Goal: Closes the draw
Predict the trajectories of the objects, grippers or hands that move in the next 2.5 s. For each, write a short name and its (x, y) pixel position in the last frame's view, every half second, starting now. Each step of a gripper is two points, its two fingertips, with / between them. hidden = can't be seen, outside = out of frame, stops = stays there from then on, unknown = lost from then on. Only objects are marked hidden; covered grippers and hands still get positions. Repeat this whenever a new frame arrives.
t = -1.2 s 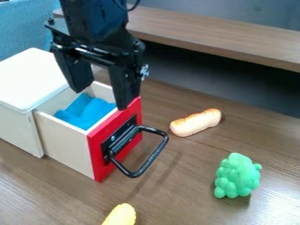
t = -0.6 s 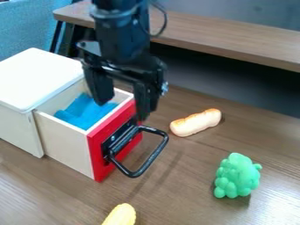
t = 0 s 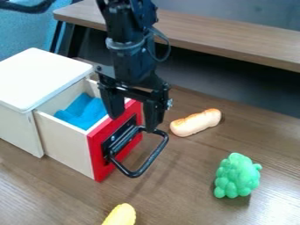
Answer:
wooden drawer with red front and black handle: (90, 128) (90, 128) (79, 123) (54, 113) (39, 106) (37, 105)
black robot gripper: (115, 118)/(150, 132) (123, 132)/(155, 143) (109, 127)/(139, 140) (74, 114)/(105, 131) (57, 114)/(87, 131) (66, 123)/(95, 138)

